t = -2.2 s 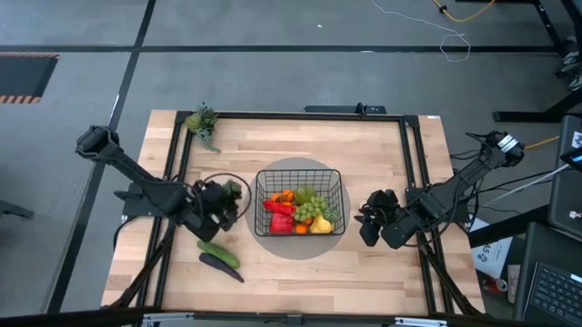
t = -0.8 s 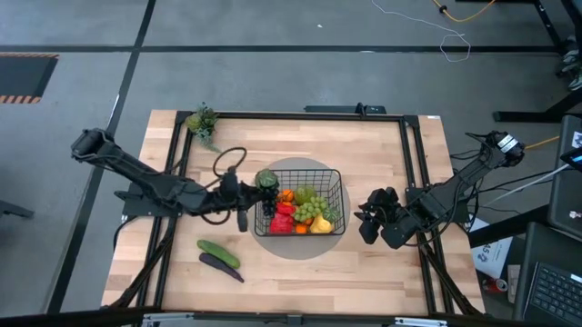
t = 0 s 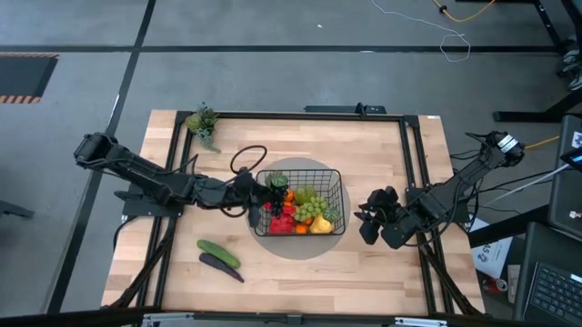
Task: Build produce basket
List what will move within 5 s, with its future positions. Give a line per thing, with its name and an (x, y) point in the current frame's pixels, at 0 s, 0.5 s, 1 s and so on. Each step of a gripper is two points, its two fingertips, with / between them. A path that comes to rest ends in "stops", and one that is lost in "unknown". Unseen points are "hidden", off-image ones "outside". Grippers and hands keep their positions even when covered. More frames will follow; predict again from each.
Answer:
robot's left gripper: (278, 191)/(279, 194) (274, 190)/(277, 197) (275, 193)/(278, 199) (264, 230)/(261, 237) (197, 287)/(190, 292) (195, 252)/(196, 260) (222, 256)/(220, 266) (223, 252)/(222, 263) (222, 246)/(221, 260) stops

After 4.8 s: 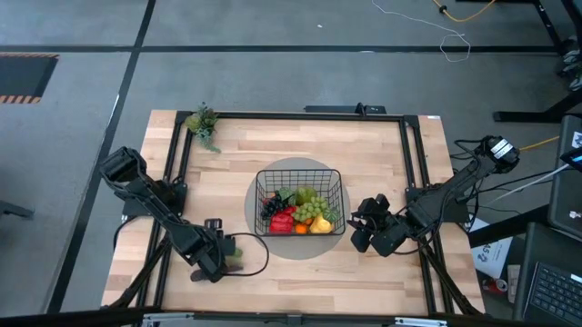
green cucumber: (219, 252) (220, 253) (222, 250) (237, 248) (269, 208) (285, 181) (289, 178) (291, 180) (294, 188) (296, 195) (300, 197)
robot's left gripper: (223, 245)/(223, 258) (226, 250)/(225, 257) (226, 248)/(225, 253) (237, 247)/(235, 252) (276, 200)/(277, 207) (290, 175)/(291, 181) (297, 171)/(298, 176) (297, 176)/(297, 182) (301, 197)/(301, 203) (302, 199)/(302, 205) (307, 188)/(308, 194)
robot's right gripper: (347, 222)/(351, 215) (347, 222)/(351, 215) (347, 221)/(351, 215) (347, 221)/(351, 215) (347, 221)/(351, 215) (351, 223)/(355, 217) (352, 225)/(356, 218) (340, 252)/(341, 244) (324, 225)/(325, 215) (318, 214)/(321, 199) (318, 215)/(322, 198)

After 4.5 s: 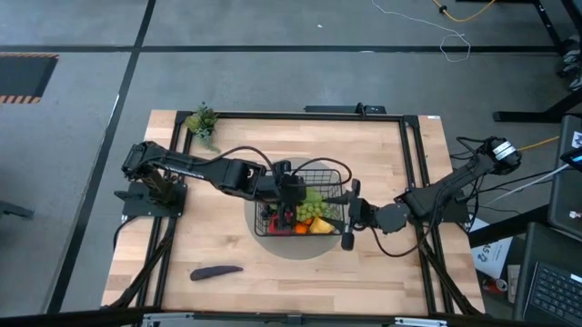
green cucumber: (296, 195) (300, 197) (303, 199) (305, 201) (305, 200) (305, 200) (304, 194) (301, 181) (293, 181) (285, 187) (285, 187)
robot's left gripper: (302, 199)/(302, 205) (307, 188)/(308, 194) (308, 198)/(309, 205) (310, 202)/(310, 209) (310, 203)/(310, 210) (308, 194)/(309, 205) (277, 177)/(280, 190) (235, 193)/(239, 205) (234, 197)/(237, 210) (235, 196)/(239, 209) (234, 232)/(235, 245)
robot's right gripper: (318, 214)/(321, 199) (318, 215)/(322, 198) (315, 211)/(318, 195) (313, 210)/(316, 194) (314, 206)/(315, 199) (314, 206)/(315, 201) (316, 197)/(317, 193) (310, 178)/(312, 174) (301, 182)/(305, 175) (298, 192)/(304, 180) (304, 227)/(301, 213)

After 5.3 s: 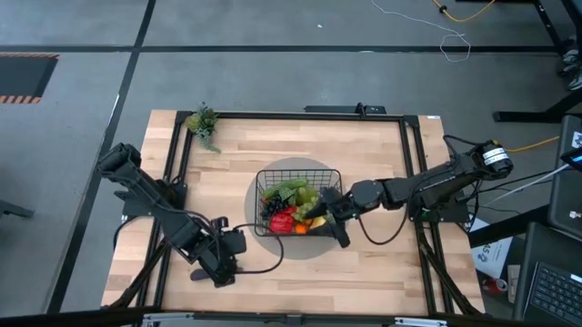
purple eggplant: (216, 272) (216, 272) (216, 272) (216, 272) (217, 270) (240, 254) (272, 232) (285, 214) (303, 197) (305, 190) (300, 203)
robot's left gripper: (236, 250)/(238, 262) (222, 264)/(225, 275) (216, 268)/(218, 279) (215, 269)/(218, 279) (214, 276)/(215, 281) (238, 262)/(239, 267) (271, 232)/(271, 237) (287, 206)/(288, 212) (305, 192)/(307, 200) (308, 182)/(311, 189) (305, 186)/(309, 200)
robot's right gripper: (306, 233)/(303, 220) (312, 247)/(306, 232) (315, 251)/(308, 237) (315, 251)/(308, 237) (316, 251)/(308, 237) (315, 251)/(307, 236) (313, 248)/(306, 233) (334, 213)/(335, 197) (362, 205)/(359, 189) (354, 211)/(352, 194) (348, 213)/(347, 197)

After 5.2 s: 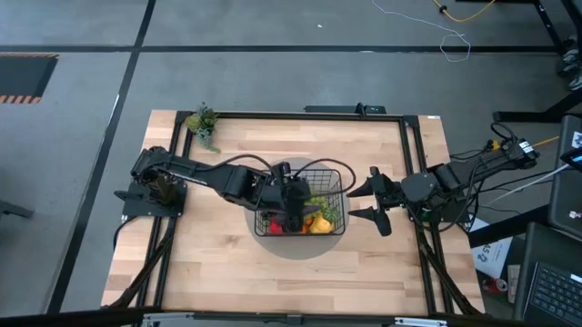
robot's left gripper: (305, 190)/(308, 204) (280, 204)/(282, 218) (267, 190)/(266, 205) (249, 196)/(247, 209) (238, 195)/(236, 205) stops
robot's right gripper: (348, 213)/(347, 197) (349, 214)/(348, 197) (350, 214)/(349, 198) (349, 211)/(349, 195) (349, 211)/(349, 194) (349, 211)/(349, 194) (348, 206)/(349, 189) (349, 202)/(351, 186) (350, 220)/(348, 205) (365, 217)/(360, 201) (363, 211)/(360, 196)

